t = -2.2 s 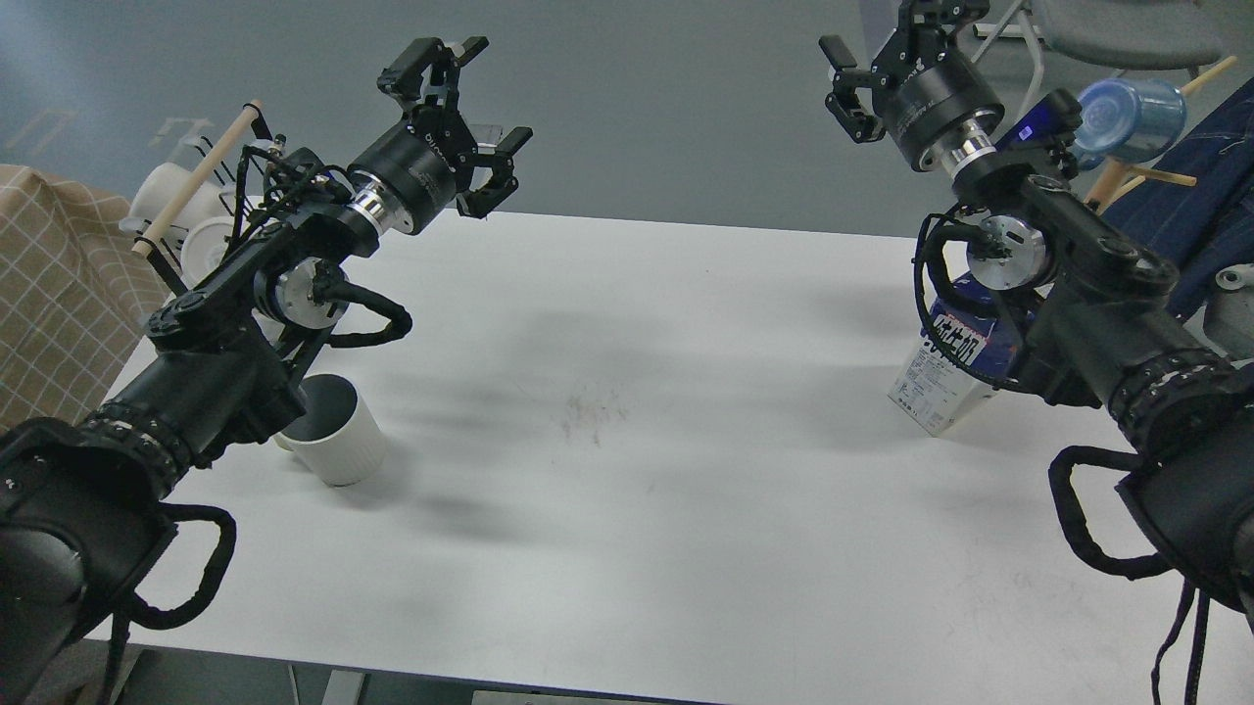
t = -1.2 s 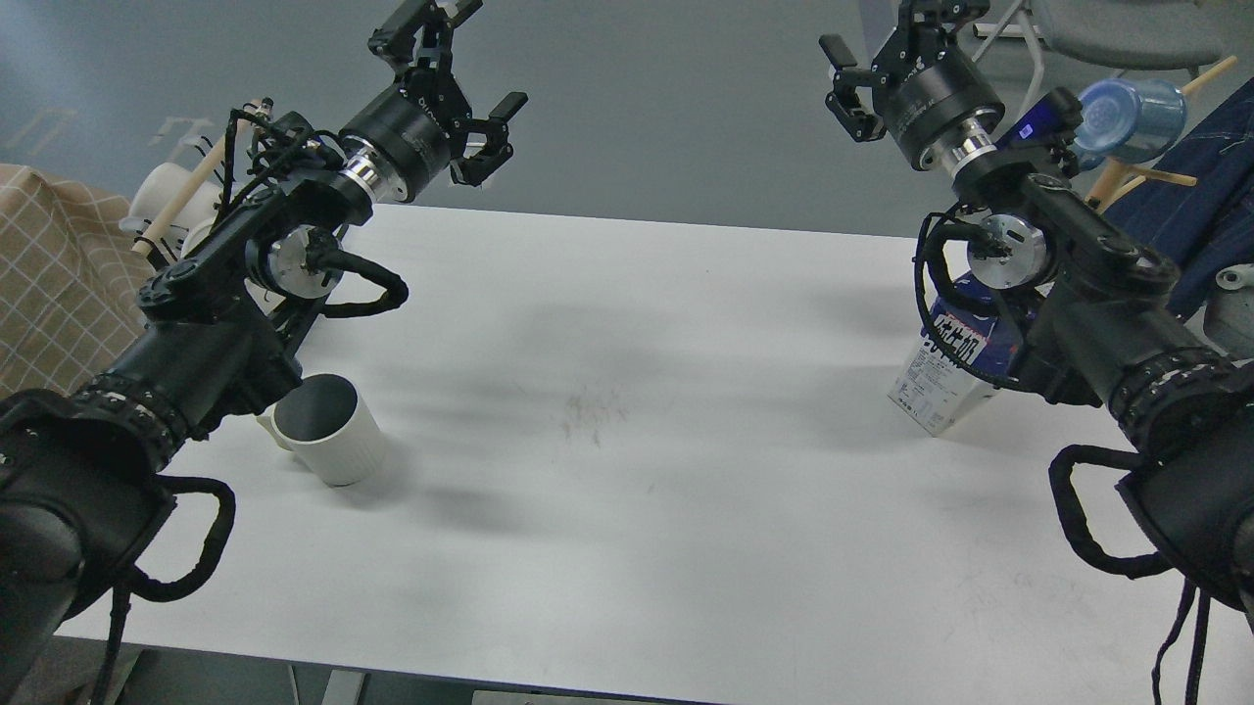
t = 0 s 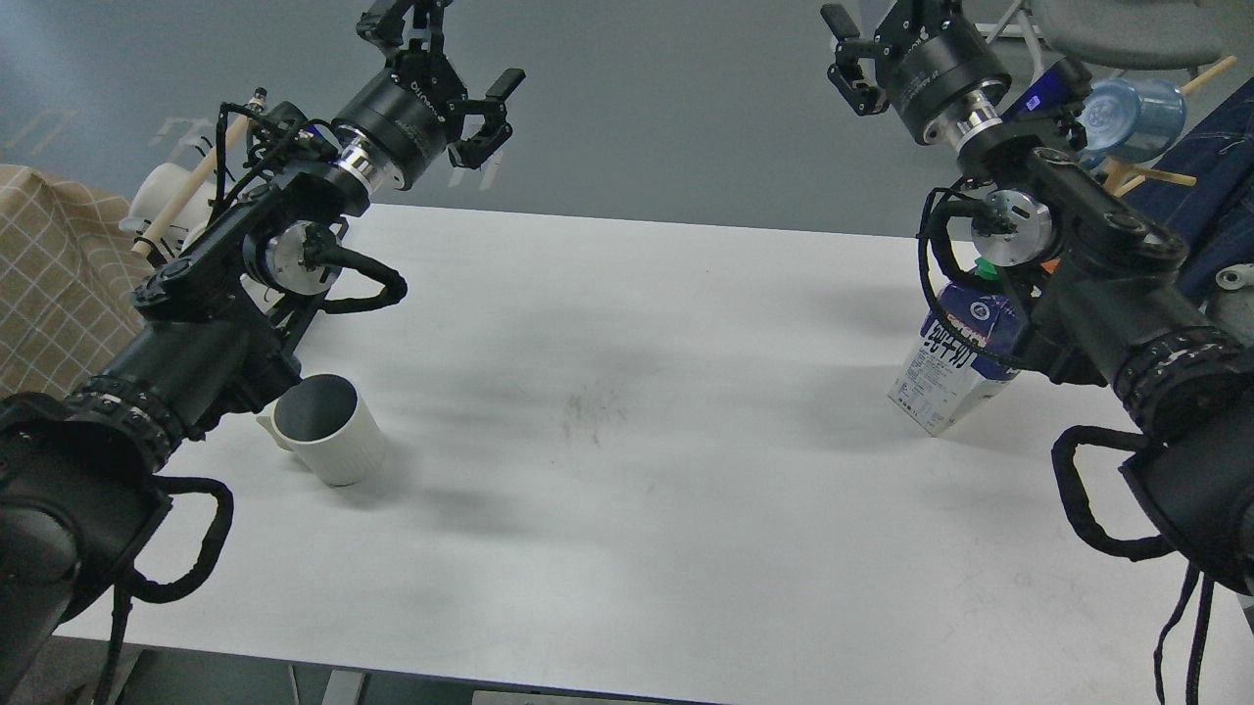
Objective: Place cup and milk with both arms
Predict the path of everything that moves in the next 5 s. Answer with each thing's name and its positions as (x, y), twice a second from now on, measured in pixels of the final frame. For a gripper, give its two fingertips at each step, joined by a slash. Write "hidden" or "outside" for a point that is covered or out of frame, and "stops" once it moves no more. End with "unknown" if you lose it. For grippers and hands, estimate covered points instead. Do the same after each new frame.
white mug with dark interior: (327, 429) (327, 429) (327, 429) (327, 429) (327, 429) (327, 429) (327, 429) (327, 429) (334, 421) (421, 388) (543, 374)
robot's left gripper: outside/(511, 68) outside/(514, 74) (500, 64)/(493, 139) (392, 223)/(333, 215) (361, 367)/(307, 329) (318, 413)/(262, 373) (336, 413)/(280, 376) (316, 399)/(313, 397) (308, 394)/(308, 394) (361, 375)/(361, 375) (542, 320)/(542, 320)
robot's right gripper: outside/(828, 4) outside outside/(819, 2) outside/(790, 14) outside/(753, 71) outside/(750, 78) outside/(751, 80) outside/(751, 82) outside/(751, 82) outside/(751, 77) outside/(749, 57)

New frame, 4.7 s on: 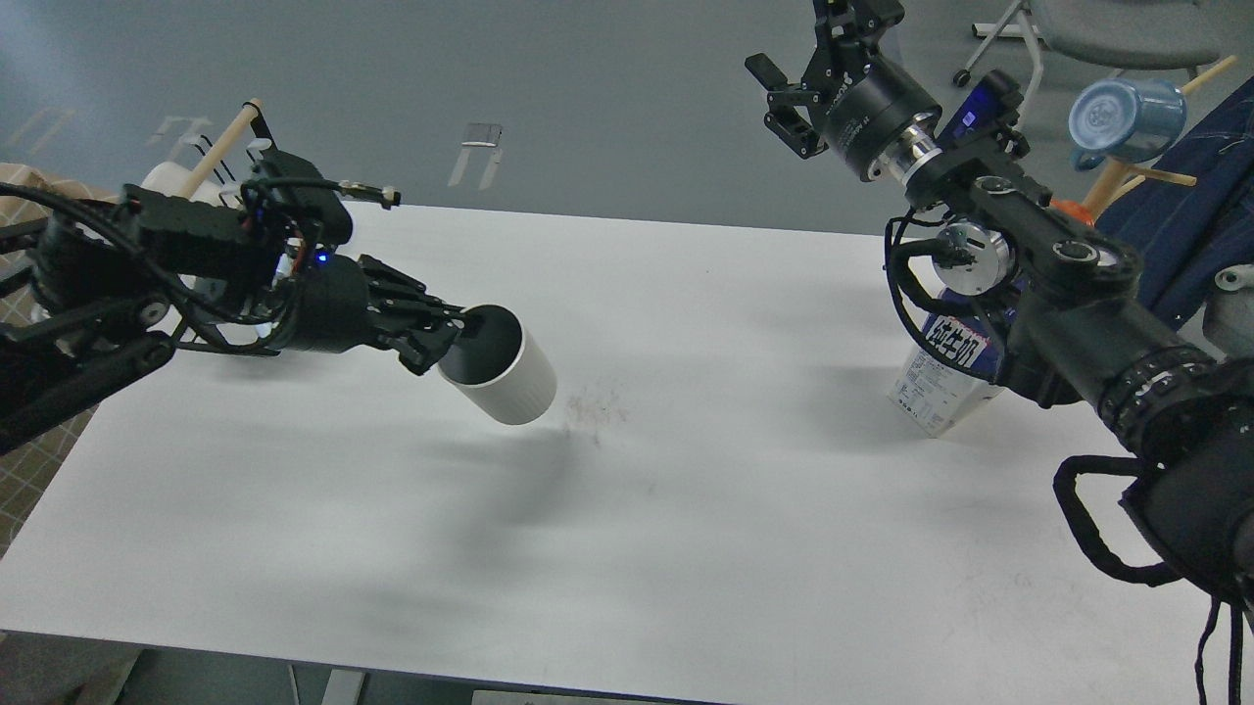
white mug with dark interior: (496, 364) (587, 384) (612, 414) (613, 419) stops
robot's left gripper: (447, 334)/(447, 334) (574, 345)/(574, 345) (607, 375)/(607, 375) (598, 383)/(598, 383) (613, 405)/(585, 359) (635, 398)/(598, 340) (656, 170)/(598, 151) outside outside/(528, 16) outside/(523, 37) outside/(523, 46)
robot's right gripper: outside/(751, 62) outside/(749, 55) outside/(750, 55) outside/(750, 58) outside/(751, 59) outside/(751, 62) outside outside (1152, 159)/(1223, 139) (1120, 338)/(1196, 296) (1026, 369)/(1091, 329)

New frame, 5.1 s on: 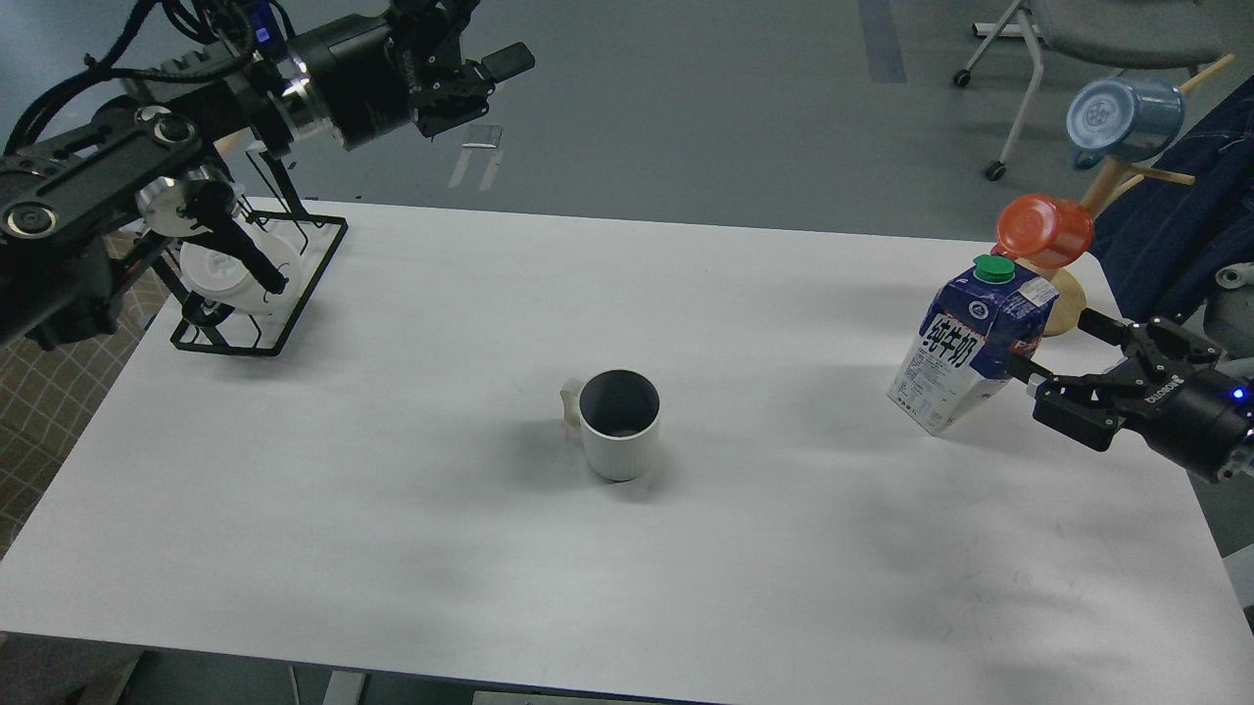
blue and white milk carton: (970, 347) (970, 347) (967, 344) (942, 329) (868, 310) (766, 332) (722, 343) (714, 345) stops
robot's left gripper: outside/(522, 51) outside/(522, 62) outside/(522, 71) outside/(522, 74) stops
robot's right gripper: (1014, 369)/(1078, 329) (965, 372)/(1022, 339) (959, 353)/(982, 340) (957, 339)/(959, 338) (865, 309)/(867, 308) (767, 323)/(769, 322) (723, 344)/(726, 341) (710, 363)/(741, 332) (714, 368)/(754, 329) (747, 367)/(786, 327) (839, 381)/(878, 337)

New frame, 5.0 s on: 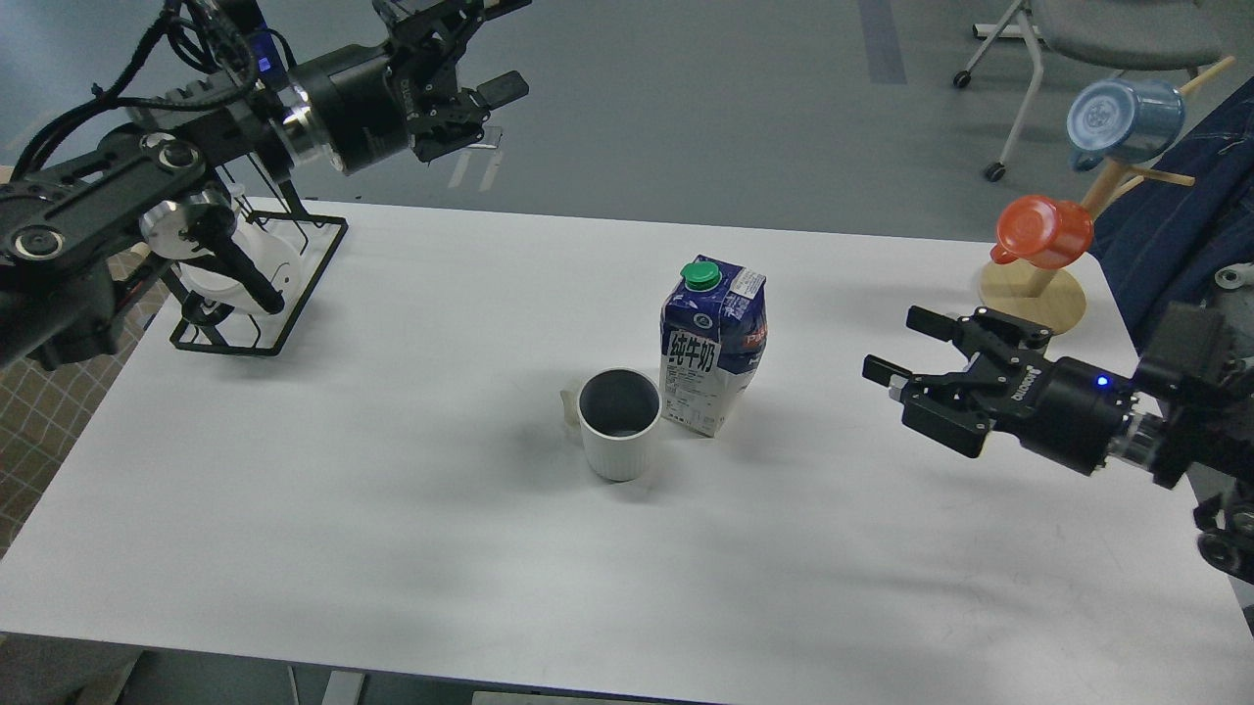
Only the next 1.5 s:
robot's left gripper: outside/(518, 80) outside/(507, 59) outside/(535, 9) outside/(536, 64)
robot's right gripper: (844, 380)/(883, 337) (1083, 23)/(1133, 13) outside outside

